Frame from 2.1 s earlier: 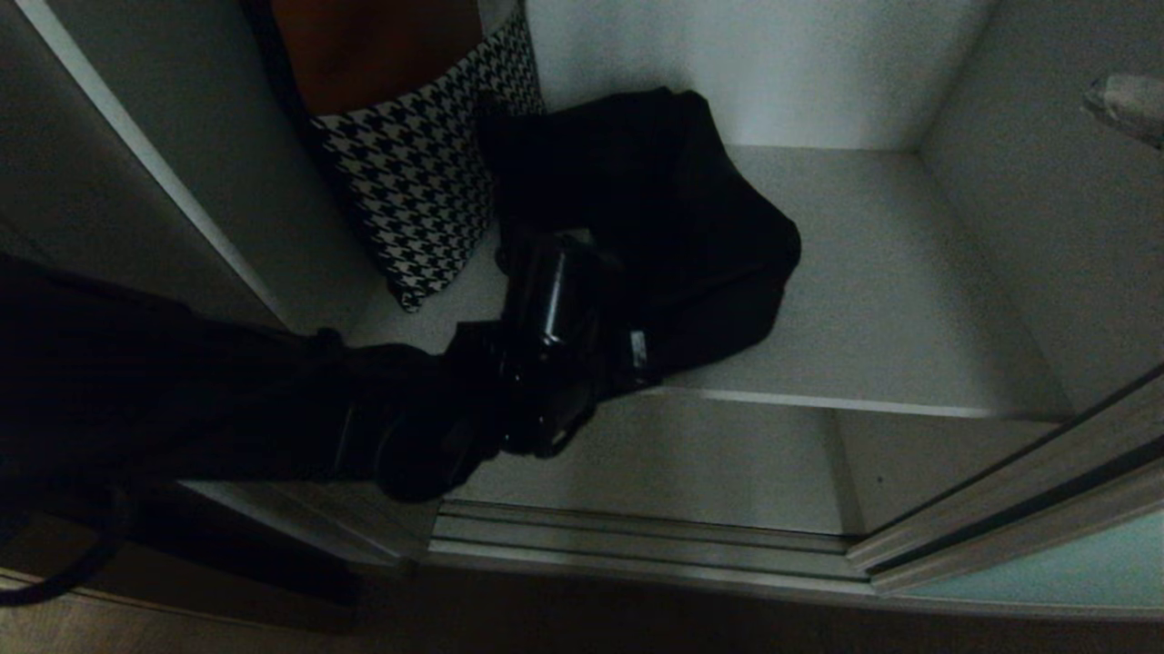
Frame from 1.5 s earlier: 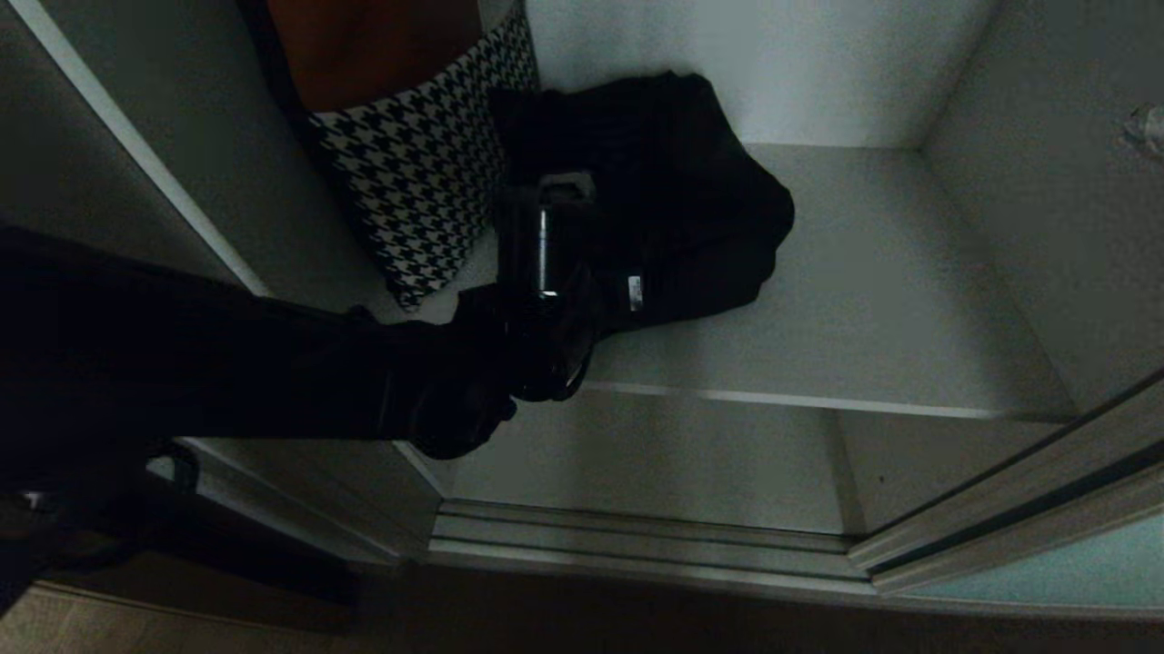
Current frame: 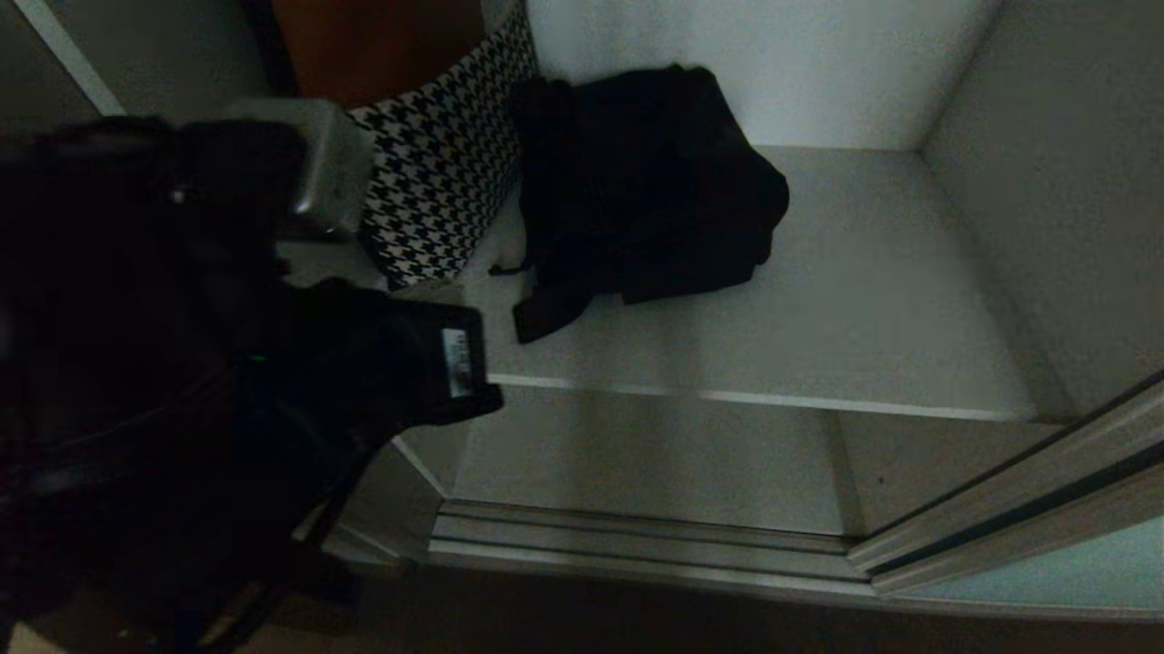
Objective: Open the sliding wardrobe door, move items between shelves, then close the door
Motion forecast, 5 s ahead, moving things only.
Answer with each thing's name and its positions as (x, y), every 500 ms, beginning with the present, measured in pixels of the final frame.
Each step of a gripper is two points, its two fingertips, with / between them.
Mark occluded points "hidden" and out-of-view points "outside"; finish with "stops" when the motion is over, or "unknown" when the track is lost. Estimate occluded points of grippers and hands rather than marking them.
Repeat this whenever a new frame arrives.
left gripper: (373, 262)/(387, 280) (178, 302)/(191, 316) outside outside outside outside outside outside outside outside outside

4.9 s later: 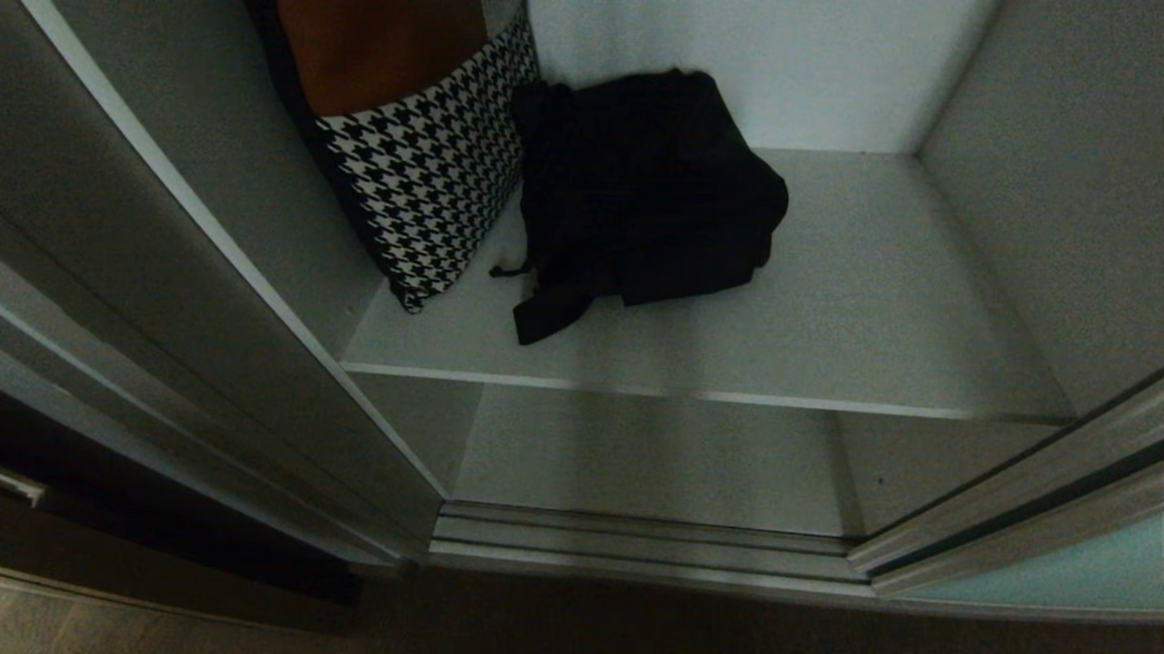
black backpack: (642, 191) (642, 191) (642, 191) (640, 176) (637, 156) (633, 137) stops
frosted sliding wardrobe door: (1066, 560) (1066, 560) (1066, 560) (1063, 526) (1059, 480) (1056, 434) stops

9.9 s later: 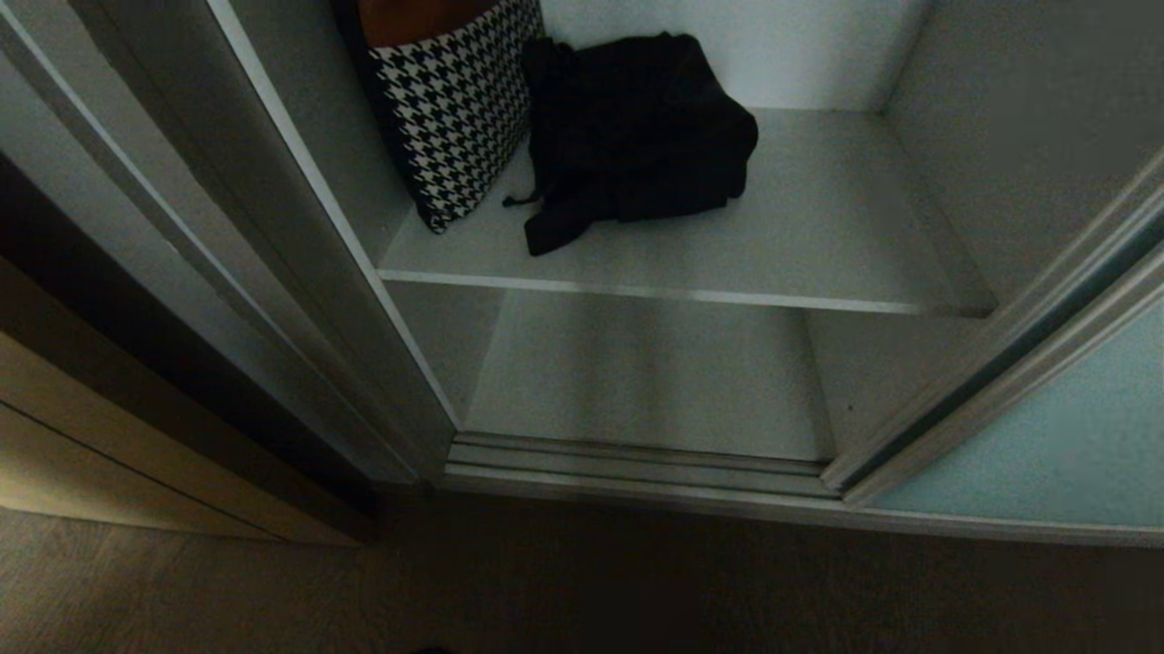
frosted sliding wardrobe door: (1055, 425) (1054, 424) (1044, 400) (1028, 352) (1014, 319) (1001, 308) (989, 297) stops
right gripper: outside outside outside outside outside outside outside outside outside (1124, 143)/(1133, 127) (1042, 138)/(1050, 123)

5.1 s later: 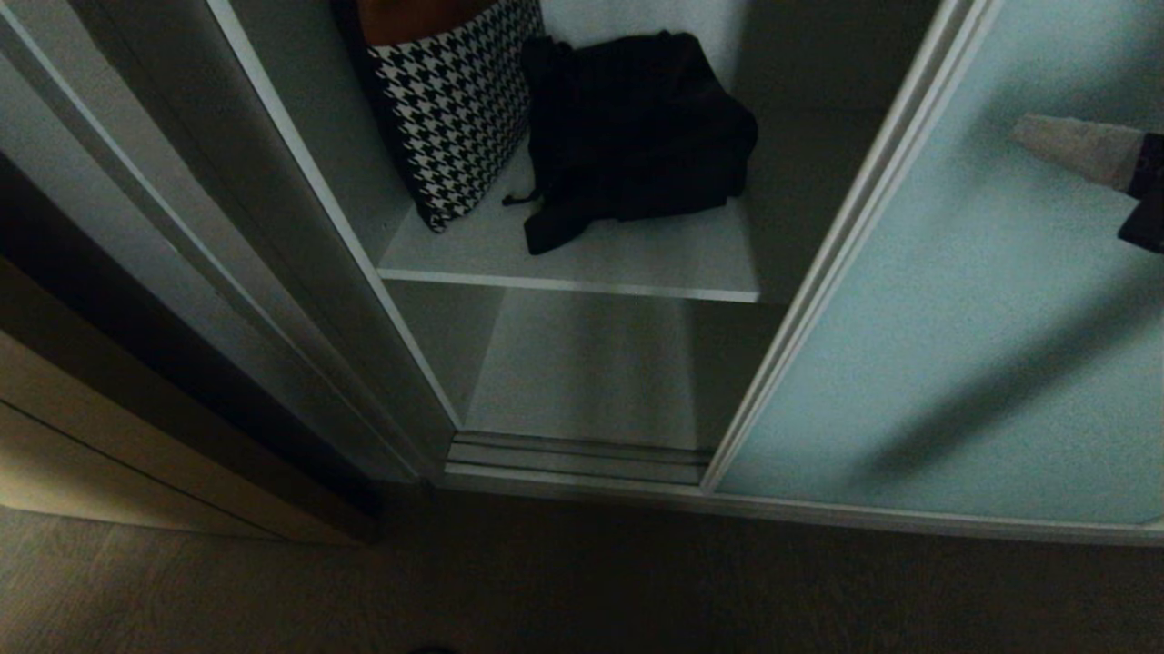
frosted sliding wardrobe door: (988, 292) (972, 286) (957, 280) (929, 272) (908, 265) (898, 262) stops
right gripper: (1015, 136)/(1022, 122) (946, 142)/(952, 127) (877, 147)/(882, 133) (856, 126)/(863, 110) (919, 100)/(928, 82) outside outside outside outside outside outside

